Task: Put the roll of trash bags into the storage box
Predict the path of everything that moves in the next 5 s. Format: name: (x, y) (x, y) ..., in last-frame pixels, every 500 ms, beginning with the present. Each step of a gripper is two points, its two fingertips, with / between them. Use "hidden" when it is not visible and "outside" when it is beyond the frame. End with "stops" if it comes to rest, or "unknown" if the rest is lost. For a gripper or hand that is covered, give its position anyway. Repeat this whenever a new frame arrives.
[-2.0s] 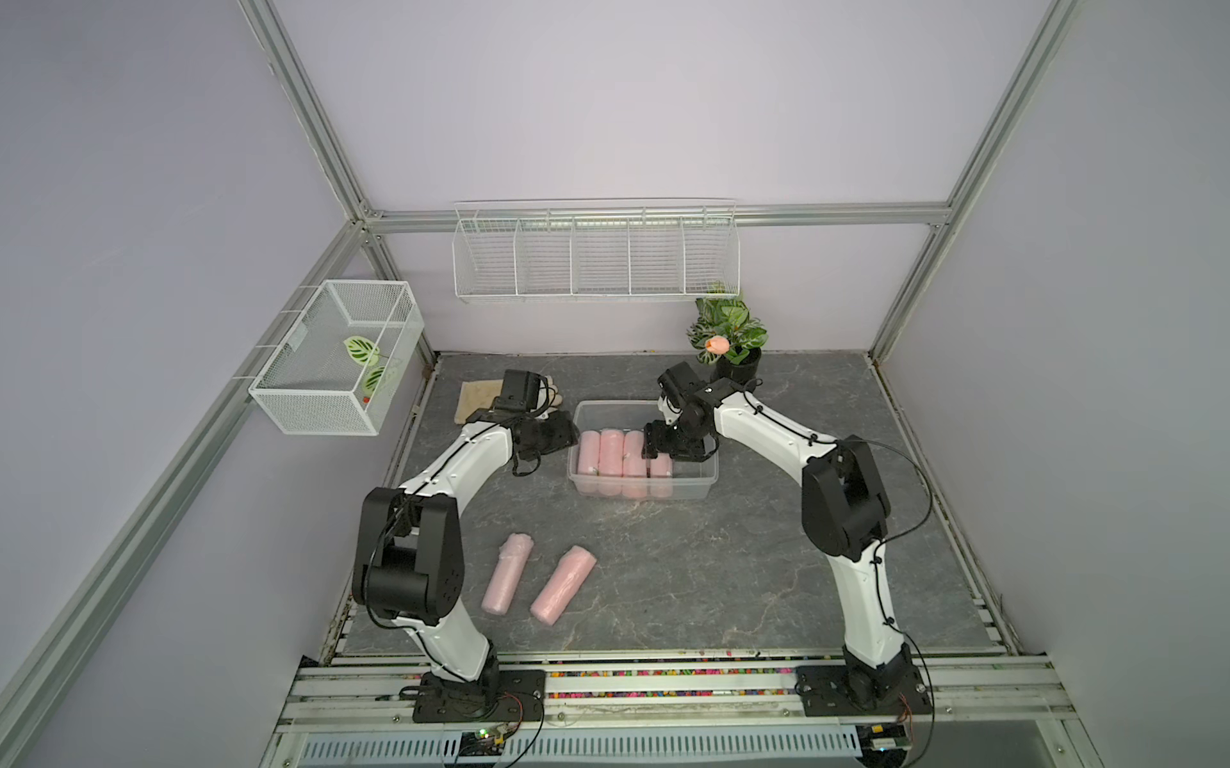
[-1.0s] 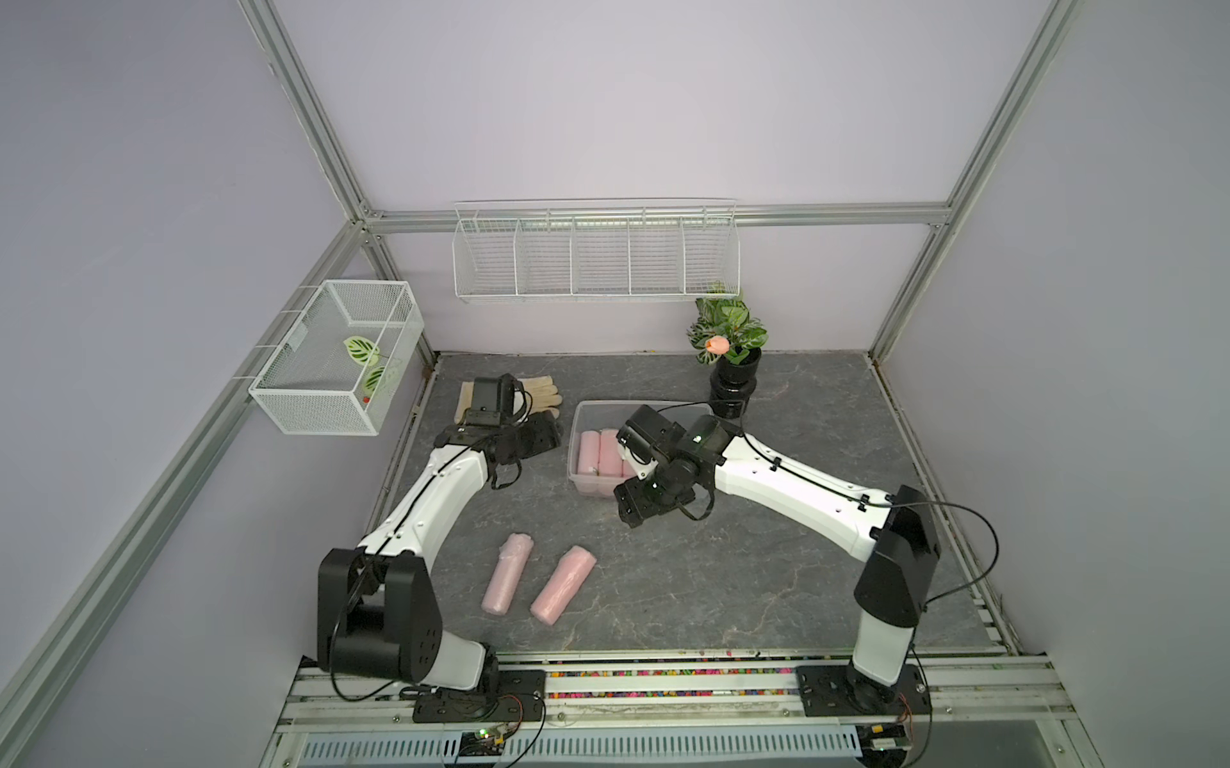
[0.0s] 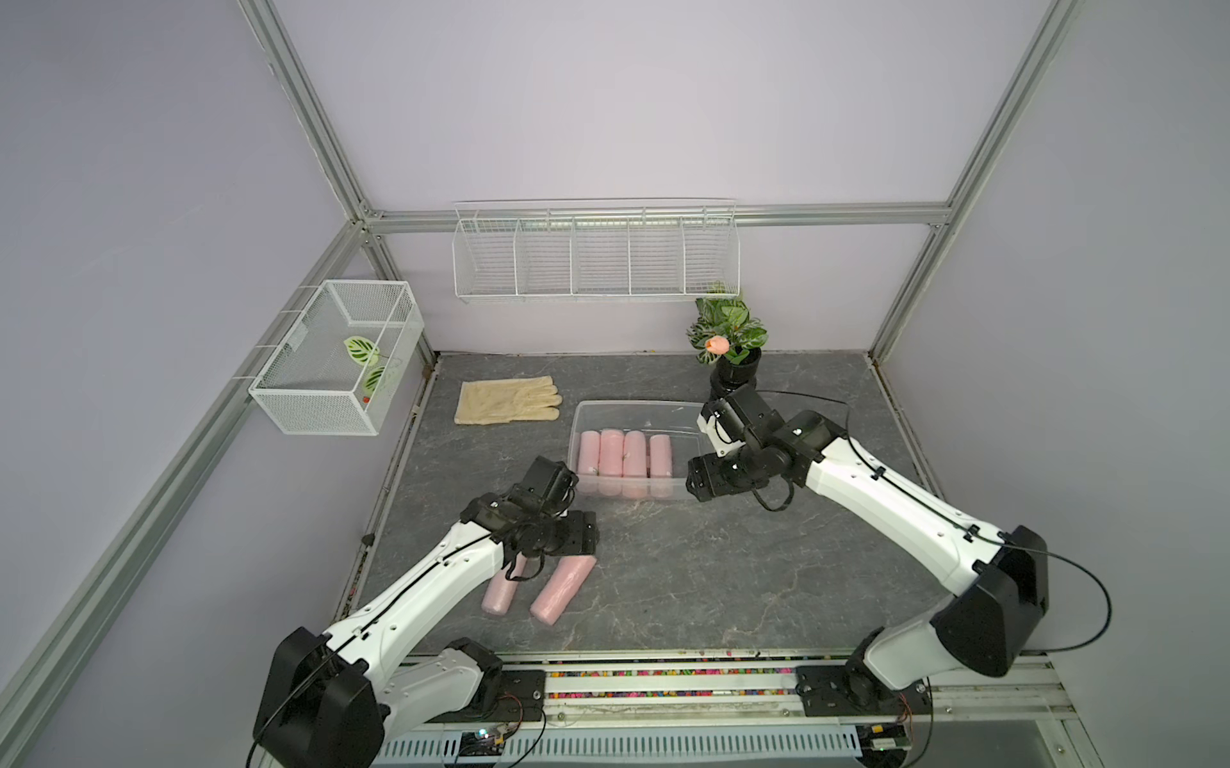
pink trash bag roll: (563, 584) (563, 584) (567, 587) (578, 592) (586, 596) (599, 591) (614, 576) (615, 574) (617, 574) (632, 546) (655, 460)
robot's left gripper: (557, 540)/(596, 537) (553, 572)/(598, 572) (550, 582)/(595, 584) (568, 581)/(606, 581) (577, 591)/(616, 595) (584, 592)/(613, 596) (608, 567)/(640, 568) (605, 563)/(637, 569) (607, 572)/(630, 579) (618, 554)/(641, 560) (645, 458)/(668, 460)
robot's right gripper: (688, 487)/(725, 479) (691, 488)/(727, 482) (691, 492)/(726, 486) (697, 488)/(733, 482) (703, 491)/(739, 487) (705, 493)/(740, 488) (710, 493)/(745, 489) (712, 493)/(748, 488) (713, 495)/(749, 491) (720, 490)/(756, 487) (735, 484)/(772, 483)

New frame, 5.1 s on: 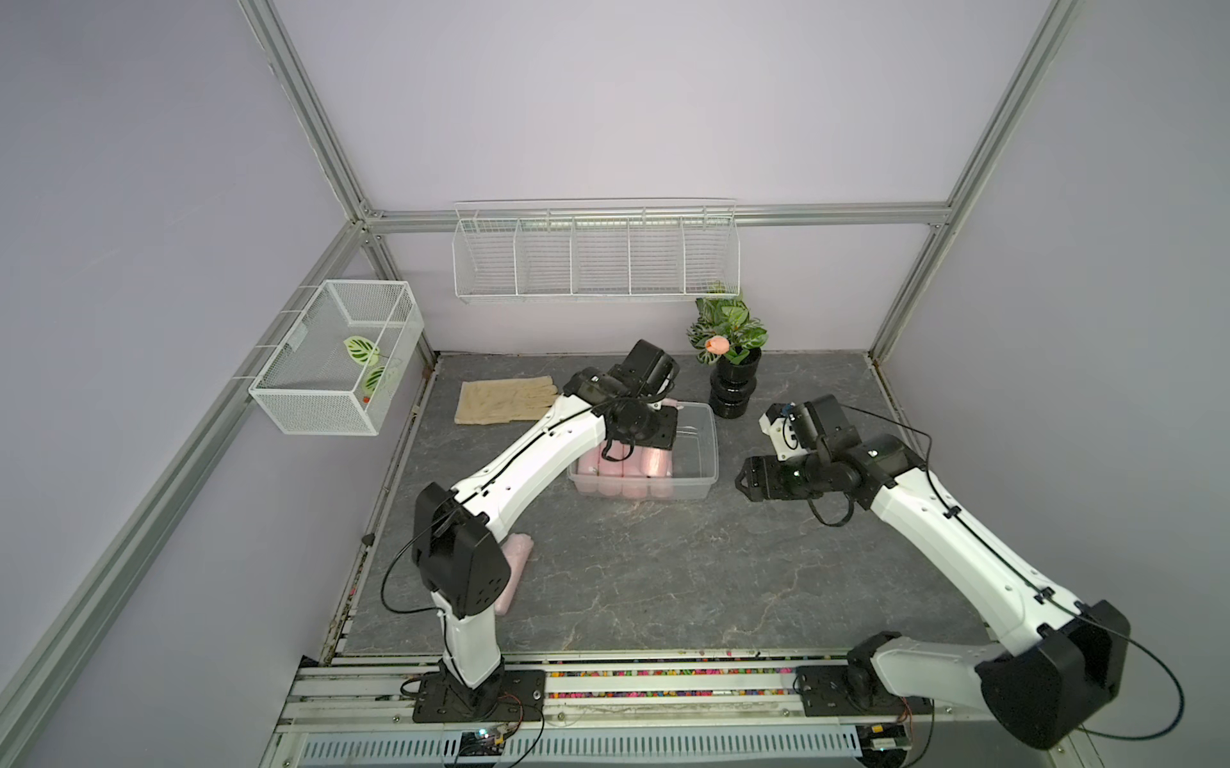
pink trash bag roll: (659, 440) (667, 444) (675, 448) (679, 451) stops
robot's left gripper: (651, 435)/(674, 438) (663, 431)/(683, 431) (678, 439)/(697, 437) (675, 451)/(696, 447) (670, 452)/(693, 449) (669, 452)/(694, 451) (679, 434)/(701, 432) (688, 436)/(707, 434) (687, 445)/(706, 444) (682, 441)/(706, 440) (607, 440)/(642, 439)

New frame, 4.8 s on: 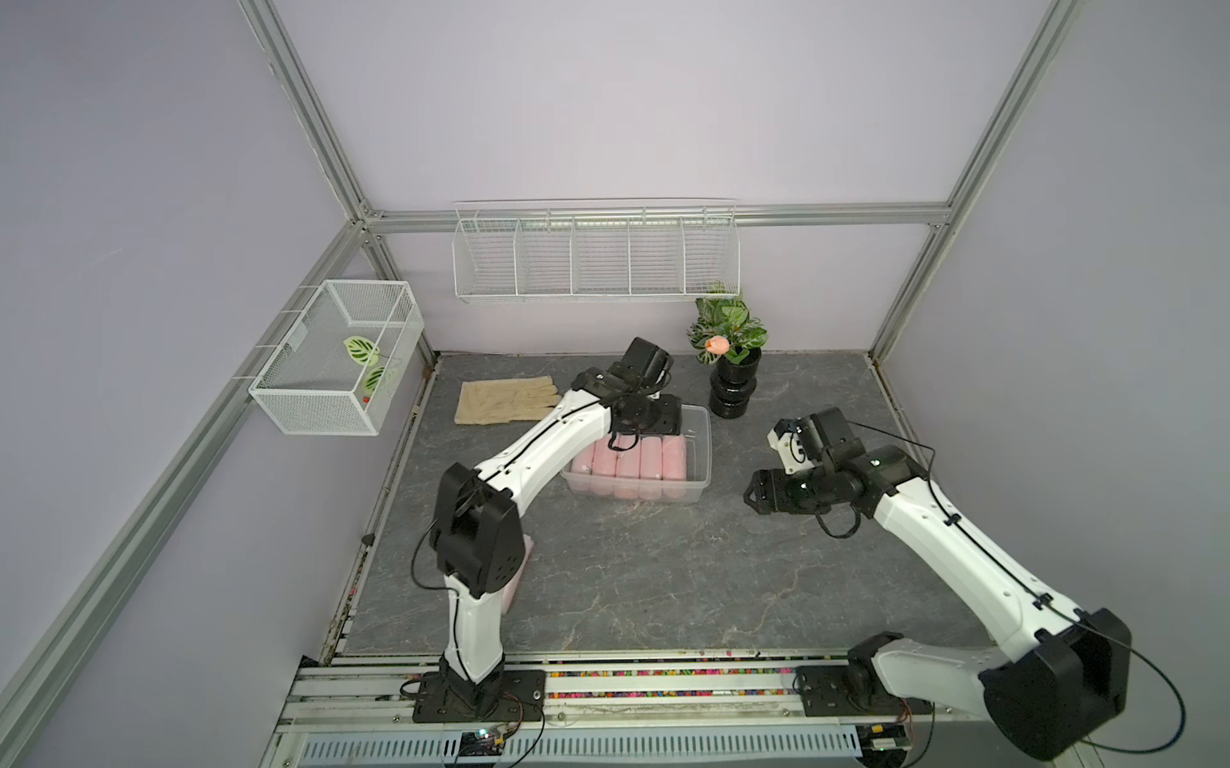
pink trash bag roll: (675, 459) (675, 459) (675, 459) (675, 459) (675, 459) (675, 459) (686, 454) (696, 449) stops
pink trash bag roll: (507, 574) (507, 574) (507, 574) (507, 574) (507, 574) (514, 576) (551, 564) (576, 561) stops
clear plastic storage box: (638, 451) (638, 451) (638, 451) (638, 451) (638, 451) (638, 451) (651, 446) (662, 442) stops
robot's left gripper: (650, 423)/(681, 423) (544, 495)/(587, 494) (496, 533)/(548, 532) (486, 552)/(540, 550) (488, 563)/(539, 559) (505, 568)/(541, 565) (543, 547)/(575, 546) (573, 553)/(602, 552) (560, 551)/(601, 546) (562, 566)/(601, 567) (569, 566)/(594, 566)

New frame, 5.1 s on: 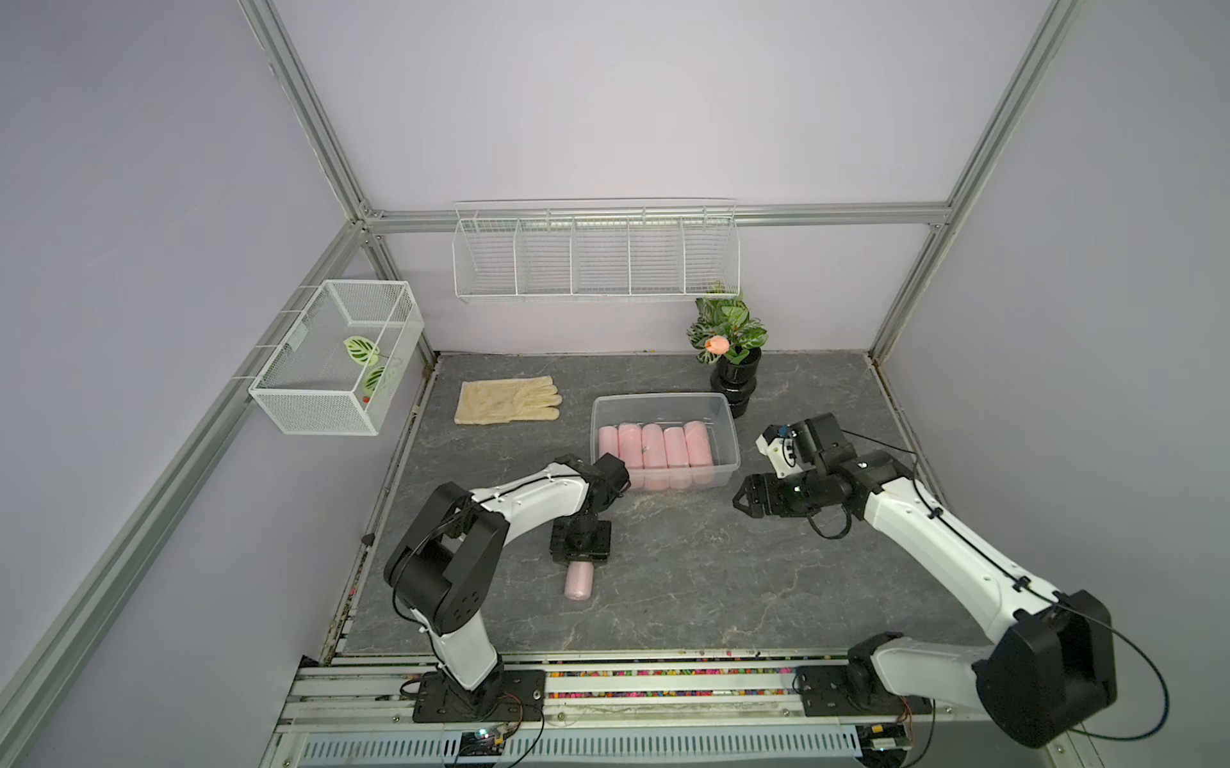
pink trash bag roll: (580, 561) (610, 515) (659, 444) (694, 409) (708, 423) (713, 431) stops
robot's left gripper: (570, 565)/(595, 565) (585, 536)/(609, 534) (653, 444)/(675, 441) (694, 415)/(713, 412) (712, 431)/(729, 425) (712, 438)/(731, 429) (713, 439)/(730, 432) (709, 444)/(734, 434) (700, 442)/(728, 434) (681, 431)/(712, 427) (575, 410)/(613, 405)
robot's right gripper: (734, 503)/(768, 504) (735, 503)/(769, 504) (750, 492)/(785, 496) (769, 485)/(805, 493) (769, 486)/(805, 494) (769, 487)/(805, 495) (769, 487)/(805, 496) (769, 490)/(805, 499) (769, 490)/(805, 499) (770, 489)/(806, 498) (768, 477)/(806, 484)

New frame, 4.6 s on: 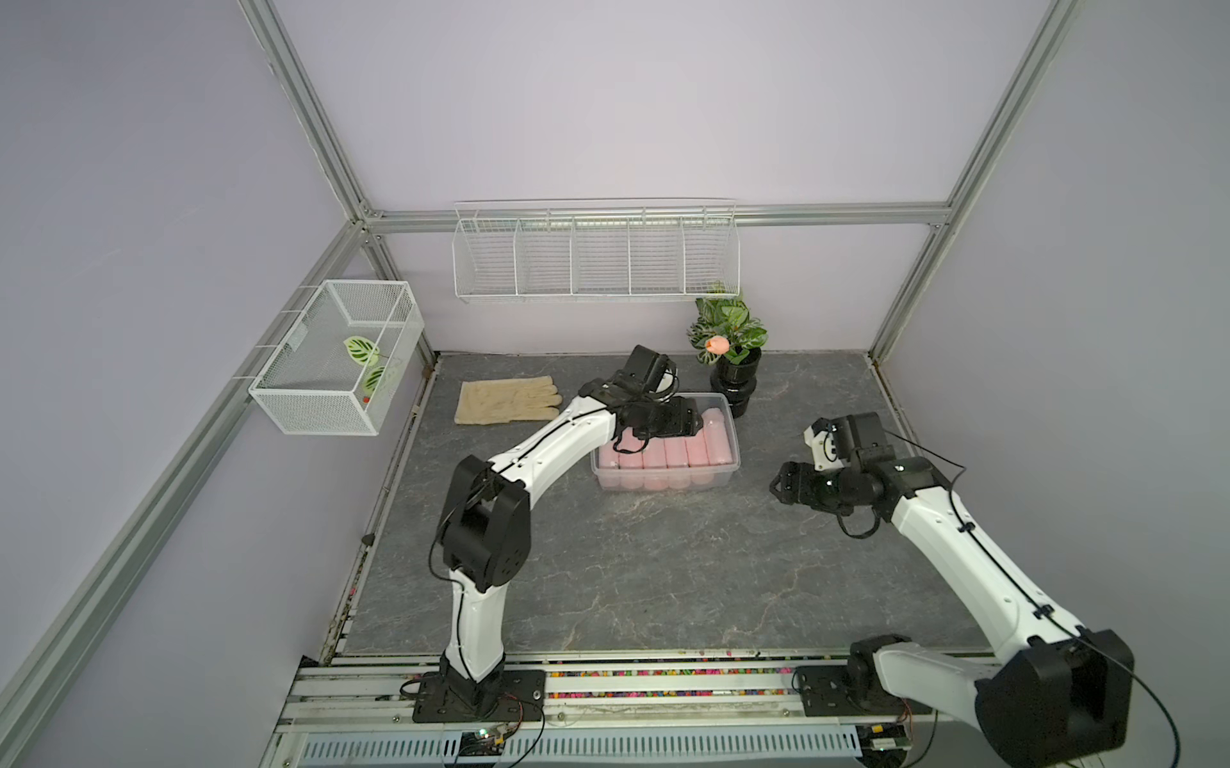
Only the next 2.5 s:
robot's left gripper: (670, 427)/(702, 424) (552, 413)/(592, 407) (467, 461)/(516, 450) (449, 464)/(496, 448) stops
robot's right gripper: (771, 488)/(807, 496) (769, 471)/(808, 477) (781, 459)/(829, 460) (792, 456)/(840, 457) stops

